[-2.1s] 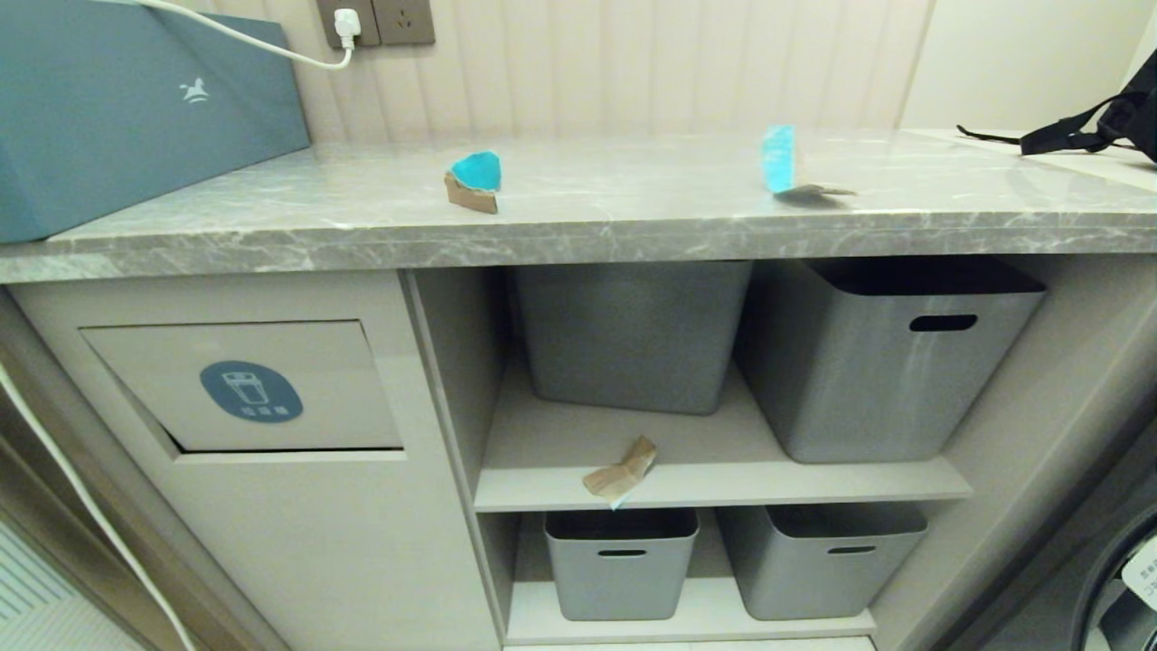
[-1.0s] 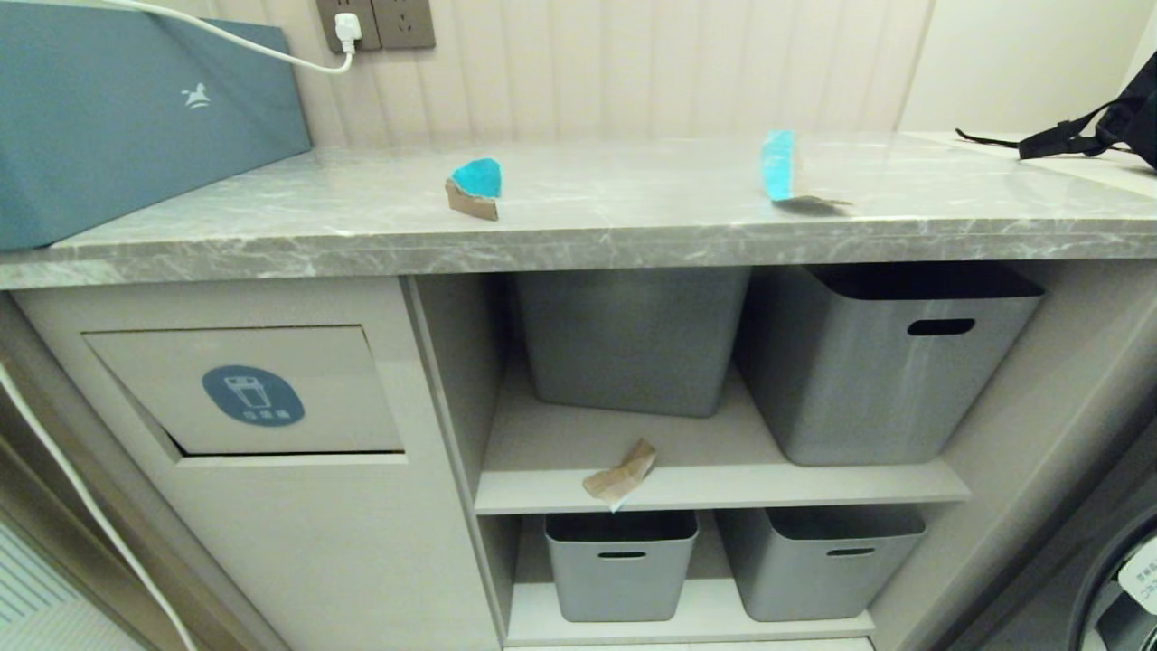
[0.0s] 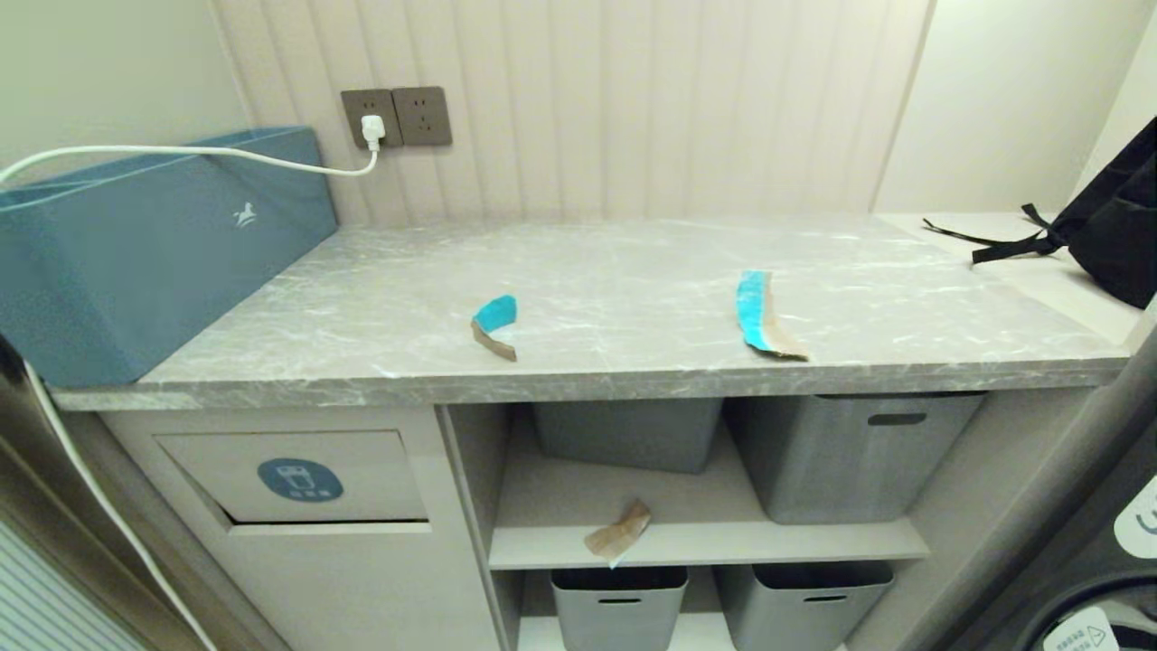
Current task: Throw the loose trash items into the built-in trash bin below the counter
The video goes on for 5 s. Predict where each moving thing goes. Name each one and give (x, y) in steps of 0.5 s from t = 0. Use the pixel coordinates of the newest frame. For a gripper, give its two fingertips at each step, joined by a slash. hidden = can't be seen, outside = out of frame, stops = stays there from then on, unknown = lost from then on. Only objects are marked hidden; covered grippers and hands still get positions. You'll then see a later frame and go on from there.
small blue and brown paper scrap: (494, 327) (502, 380) (505, 402) (506, 409) (508, 416) (508, 418) (508, 418) (508, 418) (508, 418) (507, 414) (505, 397)
trash bin flap with blue logo: (298, 476) (317, 511) (325, 526) (328, 531) stops
brown paper scrap: (620, 533) (619, 558) (618, 568) stops
robot's left gripper: outside outside outside outside (84, 369)/(94, 369) (338, 416)/(390, 411) (392, 366)/(468, 372) (456, 359)/(531, 370) (462, 386)/(535, 399) (475, 405)/(519, 414) (505, 416)/(507, 416)

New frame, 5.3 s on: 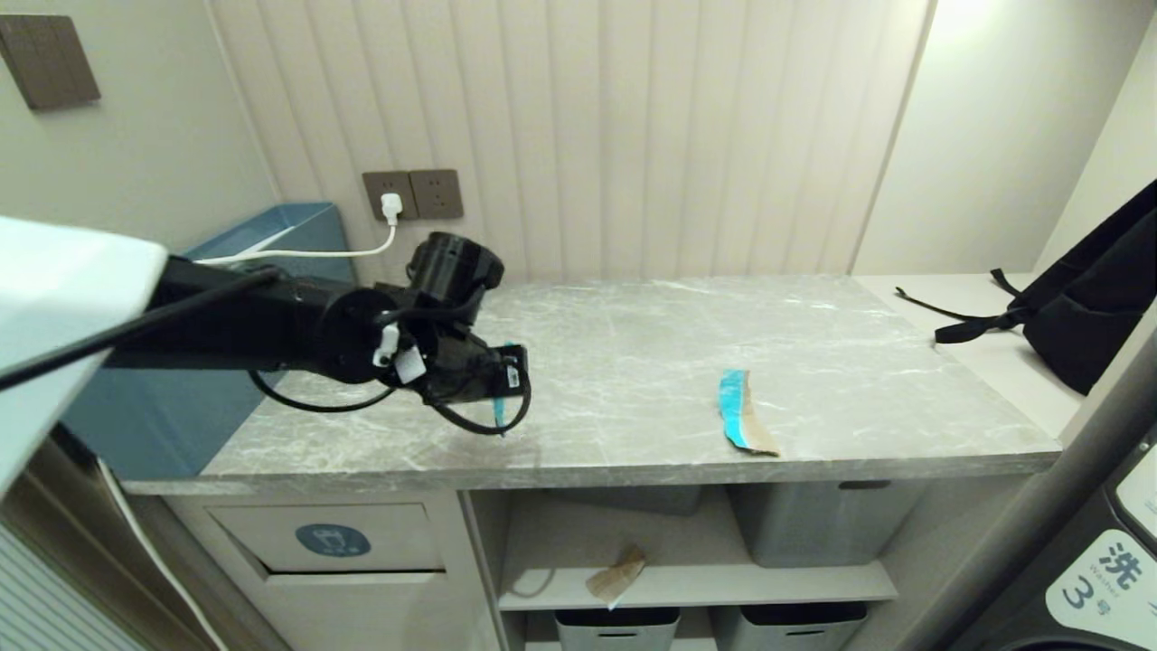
small blue and brown paper scrap: (503, 385) (233, 322) (74, 540) (120, 639) hidden hidden hidden hidden hidden hidden (9, 644)
trash bin flap with blue logo: (331, 537) (331, 537) (331, 537) (331, 537) (331, 537) (322, 520) (310, 497) (297, 473) (273, 430) (251, 390) (248, 387)
brown paper scrap: (618, 577) (618, 577) (618, 577) (618, 577) (618, 577) (619, 564) (619, 547) (620, 530) (621, 501) (622, 474) (622, 472)
robot's left gripper: (502, 378)/(504, 378) (287, 277)/(290, 276) (26, 587)/(30, 586) outside outside outside outside outside outside outside outside

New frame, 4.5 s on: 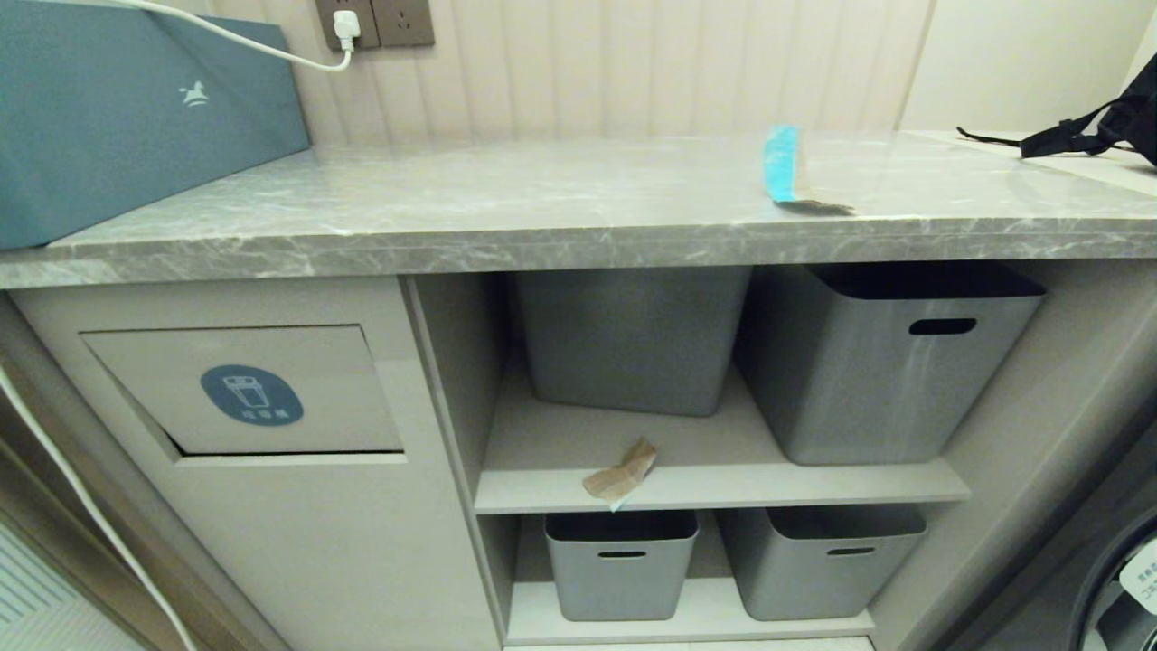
small blue and brown paper scrap: hidden (9, 644) (18, 571) (194, 471) (258, 436) (304, 411) (336, 402) (345, 403) hidden hidden hidden
trash bin flap with blue logo: (251, 391) (248, 388) (248, 387) (248, 387) (248, 387) (258, 375) (264, 370) (266, 369) (266, 368) (267, 366) (254, 379)
robot's left gripper: outside outside (21, 571)/(25, 570) (201, 452)/(204, 451) (258, 424)/(260, 423) (301, 402)/(303, 402) (330, 394)/(332, 394) (332, 396)/(346, 392) (303, 397)/(352, 382) (283, 394)/(346, 370) (256, 420)/(328, 386)

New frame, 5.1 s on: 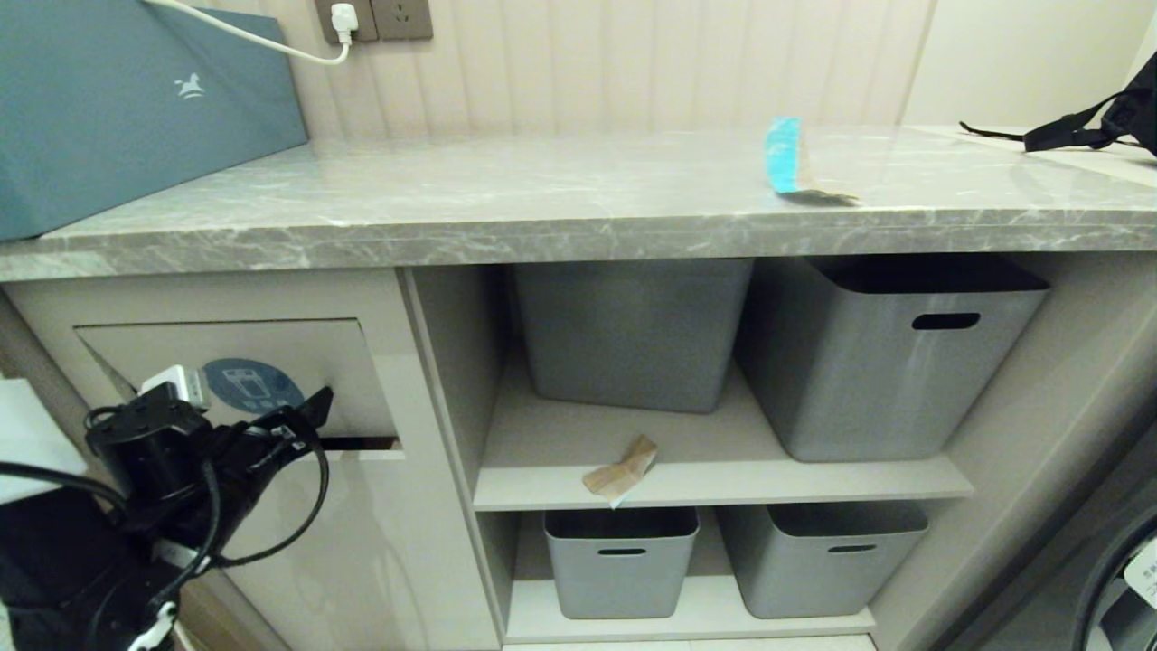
trash bin flap with blue logo: (251, 382) (250, 383) (248, 386) (248, 387) (248, 387) (248, 387) (252, 382) (296, 345) (308, 334) stops
brown paper scrap: (622, 472) (622, 472) (622, 472) (622, 472) (622, 472) (622, 472) (624, 469) (622, 430) (622, 419) stops
robot's left gripper: (251, 424)/(324, 388) (202, 438)/(275, 403) (174, 456)/(177, 455) outside outside outside outside outside outside outside (151, 514)/(201, 548)

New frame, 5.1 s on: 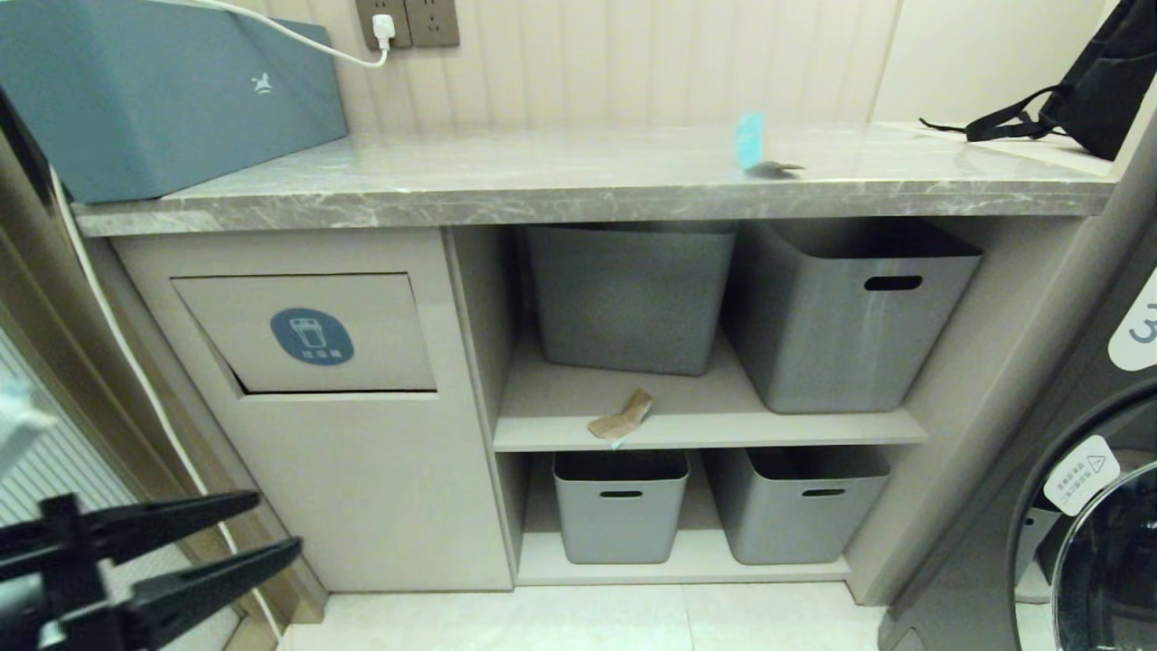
robot's left gripper: (258, 485)/(306, 529) (510, 466)/(569, 514) (614, 386)/(686, 401) (603, 395)/(668, 404) (591, 392)/(654, 402) (584, 397)/(645, 407) (588, 405)/(648, 417) (571, 411)/(629, 430) (557, 401)/(615, 416) (562, 395)/(621, 411) (548, 405)/(606, 423)

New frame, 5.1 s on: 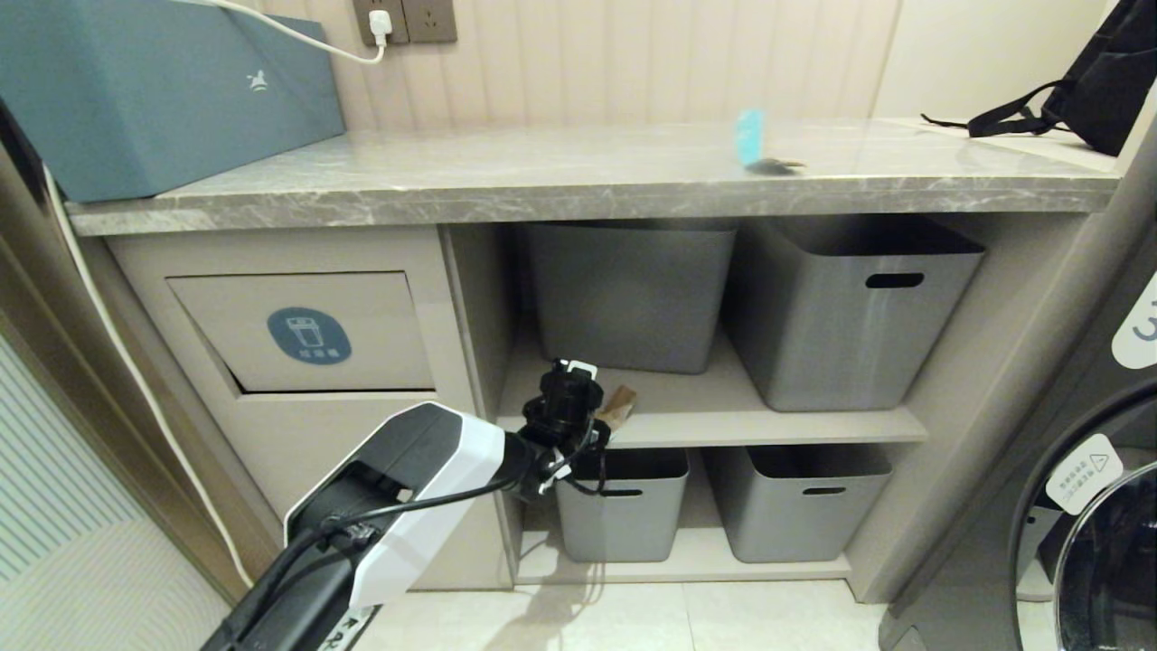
robot's left gripper: (550, 401)/(608, 419) (555, 391)/(614, 408) (562, 403)/(619, 422) (548, 402)/(606, 420) (551, 390)/(608, 411) (549, 399)/(605, 423) (540, 394)/(595, 421) (570, 375)/(628, 400) (597, 388)/(656, 411) (587, 388)/(644, 408) (567, 390)/(621, 413)

